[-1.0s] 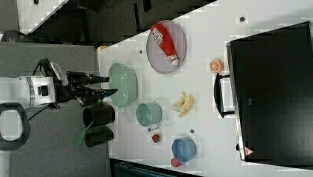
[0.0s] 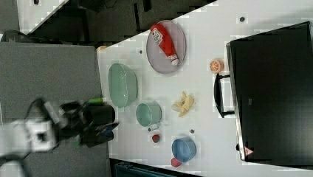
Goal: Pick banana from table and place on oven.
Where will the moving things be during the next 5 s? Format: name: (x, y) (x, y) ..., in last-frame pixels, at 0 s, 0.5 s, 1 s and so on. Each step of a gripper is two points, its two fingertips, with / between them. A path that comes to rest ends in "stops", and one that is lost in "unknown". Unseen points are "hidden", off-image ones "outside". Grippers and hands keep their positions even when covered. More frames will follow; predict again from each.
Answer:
plush peeled banana: (184, 104) (184, 104) (184, 104) (184, 104) (184, 104) (185, 103) (183, 100) (182, 96) (189, 94) (236, 98) (263, 100)
black two-finger gripper: (91, 103)/(119, 124) (137, 100)/(156, 118) (173, 98)/(185, 112) (178, 97)/(191, 111) (181, 101)/(189, 109) (184, 104)/(188, 107) (182, 100)/(188, 106) (180, 97)/(187, 104) (186, 95)/(194, 104) (232, 97)/(244, 110) (237, 95)/(253, 114)

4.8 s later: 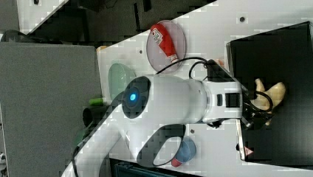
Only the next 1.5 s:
black two-finger gripper: (259, 98)/(274, 114) (204, 92)/(221, 112) (143, 91)/(160, 113) (85, 96)/(97, 118)

